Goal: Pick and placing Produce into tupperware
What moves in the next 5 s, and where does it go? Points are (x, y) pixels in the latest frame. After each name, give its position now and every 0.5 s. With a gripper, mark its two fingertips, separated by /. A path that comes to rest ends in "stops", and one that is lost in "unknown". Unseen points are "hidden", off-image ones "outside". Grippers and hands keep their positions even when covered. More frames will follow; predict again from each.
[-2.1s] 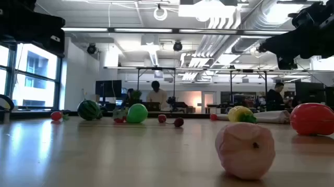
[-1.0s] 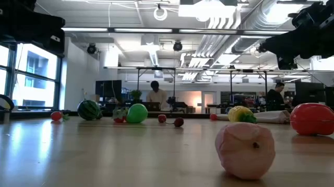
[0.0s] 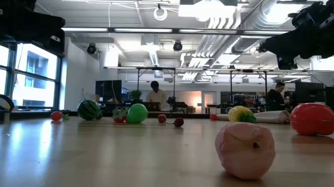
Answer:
robot's left gripper: (62, 20)/(62, 19) (76, 13)/(76, 13) (80, 15)/(80, 15) outside outside outside (70, 7)/(69, 7) (75, 11)/(74, 10) (75, 7)/(75, 6) stops
robot's right gripper: (264, 59)/(261, 61) (257, 51)/(256, 53) (262, 29)/(261, 32) (269, 15)/(267, 19) outside outside/(239, 3) (298, 13)/(299, 19) outside outside outside (302, 139)/(302, 140)

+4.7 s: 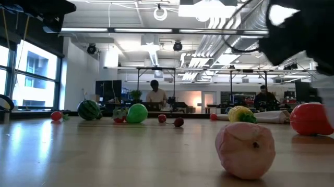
clear plastic container: (329, 101) (304, 106) (281, 108) (242, 108) (214, 108) (201, 109) (194, 109) (194, 109) (185, 109) (174, 108) (171, 107)
red toy tomato: (313, 119) (307, 119) (285, 117) (284, 117) stops
dark red toy cherries: (171, 121) (171, 121) (171, 121) (171, 121) (168, 121) (163, 120) (160, 120) stops
robot's left gripper: (75, 7)/(75, 6) (74, 12)/(74, 11) (74, 13)/(74, 13) stops
robot's right gripper: outside (270, 133)/(271, 134) (218, 121)/(220, 123) (193, 115)/(195, 117) (182, 110)/(184, 111) (180, 107)/(181, 108) (178, 106)/(179, 107) (172, 117)/(173, 117) (154, 122)/(155, 122) (152, 117)/(153, 118) (181, 129)/(181, 129)

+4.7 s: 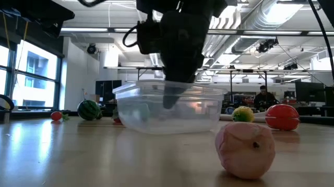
robot's right gripper: (169, 124)/(169, 125) (180, 128)/(179, 129) (174, 109)/(174, 109) (209, 69)/(209, 68) (247, 57)/(249, 56) (269, 87)/(272, 88) (267, 95)/(269, 96) (273, 101)/(284, 104) (267, 114)/(288, 120) (268, 133)/(289, 136) (263, 138)/(284, 140)

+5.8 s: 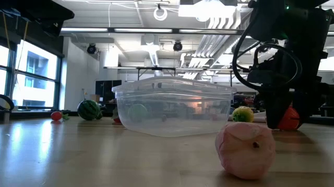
red toy tomato: (282, 117) (283, 117) (283, 117) (281, 117) (268, 98) (238, 51) (210, 19) (189, 52) (180, 87) (177, 94) (177, 103)
robot's right gripper: (268, 146)/(288, 146) (270, 146)/(286, 146) (270, 146)/(284, 145) (269, 146)/(282, 145) (259, 138)/(270, 136) (236, 78)/(246, 79) (202, 34)/(210, 43) (179, 76)/(187, 82) (170, 112)/(178, 114) (170, 122)/(177, 122) (173, 129)/(176, 127)

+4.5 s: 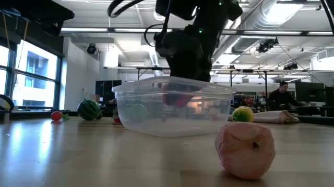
red toy tomato: (177, 94) (177, 103) (177, 103) (176, 109) (174, 113) stops
robot's right gripper: (170, 122)/(177, 122) (173, 129)/(176, 127) (172, 129)/(176, 127) (172, 129)/(176, 127) (172, 116)/(176, 116) (197, 82)/(200, 79) (214, 70)/(221, 67) (216, 93)/(233, 93) (222, 97)/(244, 98) (223, 98)/(246, 100) (227, 119)/(249, 124)

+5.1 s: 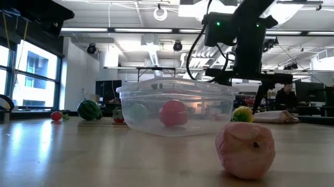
yellow toy pineapple: (243, 115) (243, 115) (243, 115) (240, 115) (223, 96) (199, 59) (187, 27) (189, 41) (192, 76) (202, 97) (202, 102)
robot's right gripper: (226, 122)/(249, 128) (228, 128)/(251, 135) (228, 127)/(249, 134) (228, 128)/(245, 133) (213, 112)/(227, 117) (189, 65)/(199, 69) (177, 25)/(182, 38) (181, 54)/(182, 67) (189, 95)/(184, 102) (200, 114)/(188, 117) (201, 120)/(189, 120)

